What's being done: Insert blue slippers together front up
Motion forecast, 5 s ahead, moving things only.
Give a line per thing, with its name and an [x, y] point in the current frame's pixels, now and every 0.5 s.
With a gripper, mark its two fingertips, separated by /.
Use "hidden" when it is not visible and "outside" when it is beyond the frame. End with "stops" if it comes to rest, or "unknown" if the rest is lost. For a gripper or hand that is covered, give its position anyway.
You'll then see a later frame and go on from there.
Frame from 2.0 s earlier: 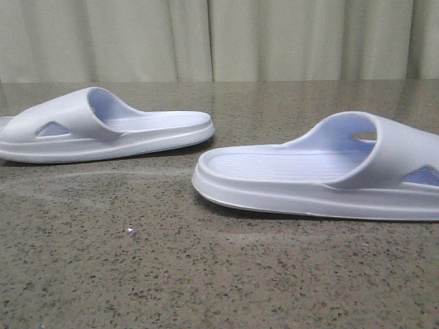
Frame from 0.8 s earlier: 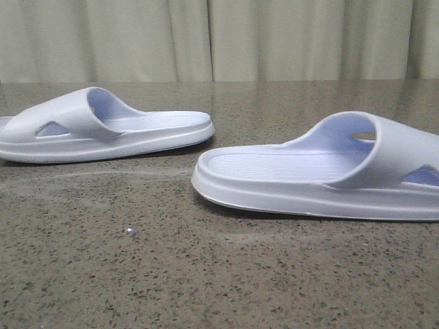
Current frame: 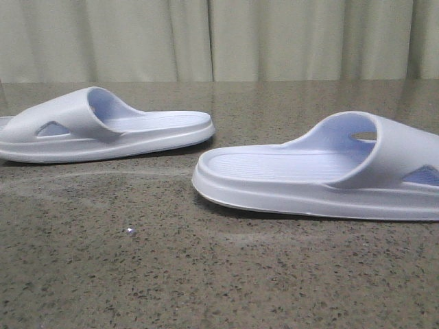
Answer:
pale blue slipper: [100, 130] [100, 130] [100, 130] [100, 130] [100, 130] [100, 130] [100, 130] [100, 130] [102, 129] [100, 117] [99, 97]
pale blue slipper: [338, 173] [338, 173] [338, 173] [338, 173] [338, 173] [336, 175] [336, 175] [336, 175] [336, 173] [335, 135] [332, 65]
left gripper: outside outside outside outside outside outside outside outside [11, 113]/[0, 144] [11, 106]/[0, 130] outside

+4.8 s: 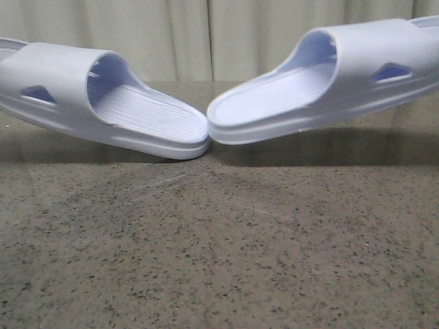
pale blue slipper: [93, 104] [108, 88] [147, 33] [156, 26] [158, 22] [150, 22] [148, 28] [145, 41] [132, 87] [133, 113] [133, 122]
pale blue slipper: [335, 80] [328, 43] [309, 14] [288, 16] [260, 22] [235, 26] [241, 31] [259, 52] [229, 98] [218, 96] [214, 93]
left gripper: outside [8, 34]/[0, 60] outside outside outside outside outside outside [50, 55]/[29, 70] [53, 77]/[29, 97] outside
right gripper: outside outside outside outside [348, 41]/[366, 55] [319, 51]/[336, 64] [336, 30]/[350, 45] [379, 2]/[385, 19] [400, 0]/[406, 13] [400, 0]/[406, 14] outside

